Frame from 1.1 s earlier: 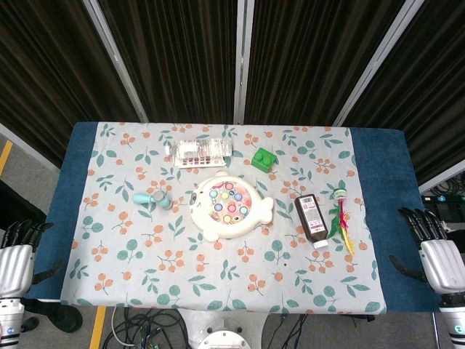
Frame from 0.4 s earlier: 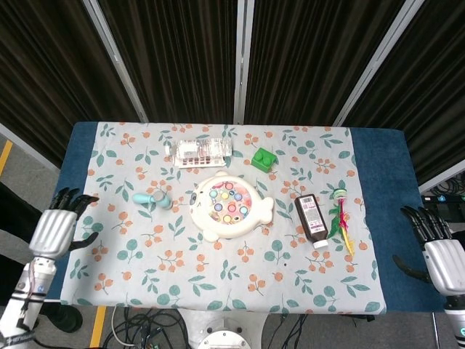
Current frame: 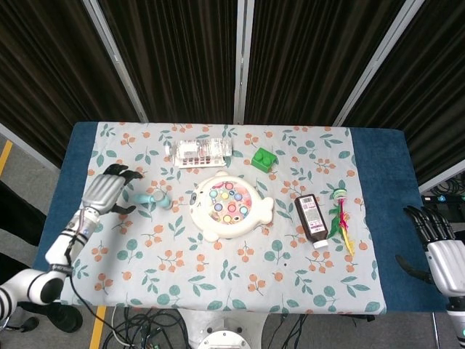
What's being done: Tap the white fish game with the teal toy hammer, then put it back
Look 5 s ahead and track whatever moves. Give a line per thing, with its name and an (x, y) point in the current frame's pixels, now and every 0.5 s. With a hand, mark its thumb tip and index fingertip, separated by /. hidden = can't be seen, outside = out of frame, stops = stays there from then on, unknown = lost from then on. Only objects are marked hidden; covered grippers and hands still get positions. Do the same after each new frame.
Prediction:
teal toy hammer: (155, 199) (155, 199) (155, 199) (154, 199) (152, 197) (150, 193) (161, 188) (191, 194) (204, 186) stops
left robot hand: (136, 207)/(142, 177) (155, 208)/(161, 187) (157, 205)/(160, 191) (159, 205)/(160, 192) (158, 203)/(159, 190) (155, 200)/(157, 188) (165, 193)/(169, 180) (194, 199)/(200, 186) (205, 190)/(212, 177) stops

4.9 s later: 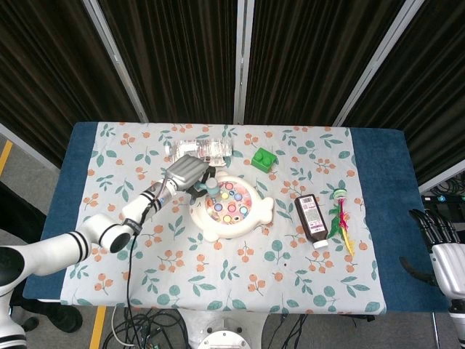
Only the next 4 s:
teal toy hammer: (205, 186) (205, 186) (187, 186) (166, 195) (161, 198) (159, 201) stops
left robot hand: (206, 190)/(213, 177) (208, 190)/(213, 177) (190, 191)/(195, 177) (170, 200)/(174, 187) (164, 203)/(169, 191) (162, 206)/(170, 192) (160, 210)/(169, 193) (158, 209)/(168, 190) (94, 203)/(90, 171)

